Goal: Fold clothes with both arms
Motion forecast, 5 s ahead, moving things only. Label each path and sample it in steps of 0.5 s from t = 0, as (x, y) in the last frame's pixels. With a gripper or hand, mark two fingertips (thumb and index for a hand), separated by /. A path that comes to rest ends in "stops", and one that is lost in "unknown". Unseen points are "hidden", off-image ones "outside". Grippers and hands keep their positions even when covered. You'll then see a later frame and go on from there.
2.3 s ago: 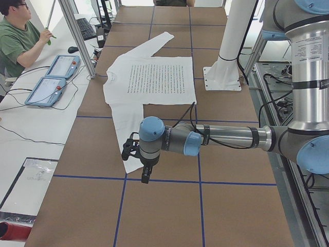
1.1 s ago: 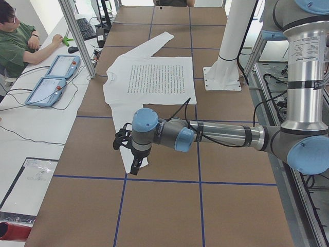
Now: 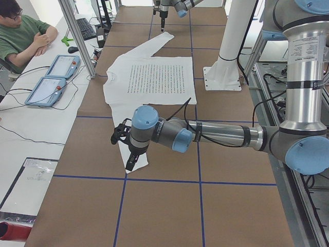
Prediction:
hand on the right: (40, 33)/(46, 35) (43, 37)/(48, 40) (43, 39)/(48, 42) stops
robot's right gripper: (163, 32)/(163, 28) (167, 35)/(167, 30) (168, 36)/(168, 31) (168, 36)/(168, 31) (168, 36)/(168, 32) (167, 35)/(168, 33) (166, 33)/(166, 33) (161, 33)/(161, 33) (148, 35)/(148, 35) (135, 36)/(135, 36) (132, 44)/(132, 44)

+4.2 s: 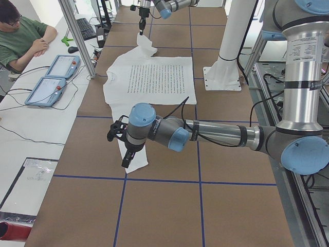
robot's left gripper: (127, 165)/(135, 148) (127, 167)/(135, 150) (127, 168)/(135, 151) (127, 170)/(134, 153) (124, 173)/(132, 156) (121, 176)/(129, 159) (121, 174)/(130, 158) (125, 173)/(130, 156) (132, 163)/(133, 148) (136, 168)/(136, 153) (135, 173)/(135, 159)
robot's right gripper: (141, 36)/(141, 36) (131, 38)/(131, 38) (137, 52)/(137, 52) (137, 68)/(137, 68) (137, 81)/(137, 81) (135, 85)/(135, 82) (134, 83)/(136, 78) (134, 68)/(136, 62) (138, 49)/(138, 42) (141, 36)/(140, 30) (143, 34)/(142, 28)

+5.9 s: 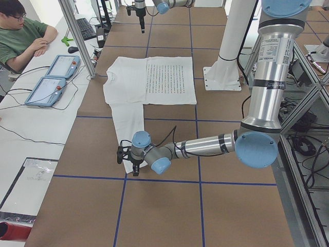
white long-sleeved printed shirt: (144, 92) (144, 92) (145, 91) (145, 90) (146, 89) (147, 86) (148, 82) stops
robot's left gripper: (135, 173)/(135, 161) (135, 170)/(135, 163) (135, 167)/(135, 165) (136, 157)/(136, 157) (134, 136)/(134, 135) (129, 95)/(129, 95) (132, 55)/(132, 55) (140, 38)/(140, 38) (144, 45)/(144, 45) (151, 50)/(151, 50) (152, 55)/(151, 48)
robot's right gripper: (144, 33)/(143, 27) (144, 33)/(143, 27) (144, 33)/(143, 27) (144, 33)/(143, 27) (148, 30)/(147, 24) (155, 27)/(154, 21) (159, 24)/(159, 19) stops

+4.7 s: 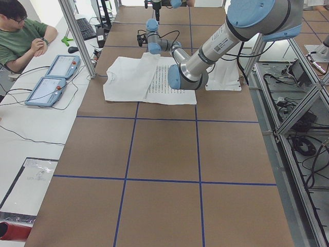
robot's left gripper: (152, 52)/(151, 50) (151, 56)/(150, 47) (151, 65)/(150, 54) (159, 72)/(160, 61) (164, 73)/(165, 61) (164, 73)/(165, 61) (164, 73)/(165, 61) (164, 73)/(165, 61) (164, 73)/(165, 61) (164, 73)/(165, 61) (166, 83)/(166, 71)
robot's right gripper: (159, 25)/(158, 19) (158, 25)/(157, 20) (161, 33)/(161, 28) (173, 45)/(173, 40) (186, 53)/(186, 48) (190, 59)/(190, 54) (190, 62)/(190, 56) (190, 61)/(190, 55) (190, 61)/(190, 58) (190, 59)/(190, 59) (189, 57)/(189, 57)

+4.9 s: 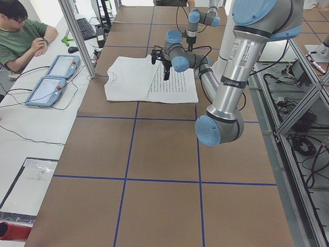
robot's left gripper: (165, 80)/(165, 69) (177, 98)/(175, 86) (193, 103)/(188, 93) (194, 103)/(190, 95) (194, 103)/(191, 96) (197, 103)/(194, 96) (198, 103)/(195, 97) (197, 103)/(195, 99) (196, 99)/(196, 99) (198, 92)/(197, 91) (201, 88)/(201, 88)
robot's right gripper: (189, 57)/(189, 57) (187, 55)/(187, 55) (185, 55)/(185, 54) (185, 55)/(185, 54) (185, 55)/(185, 54) (185, 55)/(185, 54) (185, 55)/(185, 54) (184, 55)/(185, 54) (184, 54)/(184, 54) (185, 52)/(185, 52) (191, 46)/(191, 45)

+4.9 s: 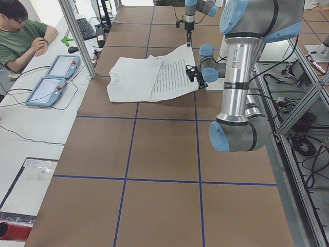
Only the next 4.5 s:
white long-sleeved printed shirt: (154, 77) (164, 76) (161, 77) (158, 78) (155, 79) (152, 79) stops
robot's left gripper: (200, 88)/(200, 88) (211, 82)/(211, 81) (215, 76)/(215, 76) (194, 75)/(194, 75) (166, 78)/(166, 78) (146, 85)/(146, 84) (136, 93)/(136, 93) (133, 98)/(133, 97) (133, 96)/(133, 96) (133, 96)/(133, 95)
robot's right gripper: (189, 47)/(189, 46) (198, 41)/(198, 41) (200, 37)/(200, 36) (181, 37)/(181, 36) (158, 35)/(158, 35) (145, 42)/(145, 41) (137, 46)/(137, 46) (135, 50)/(135, 50) stops

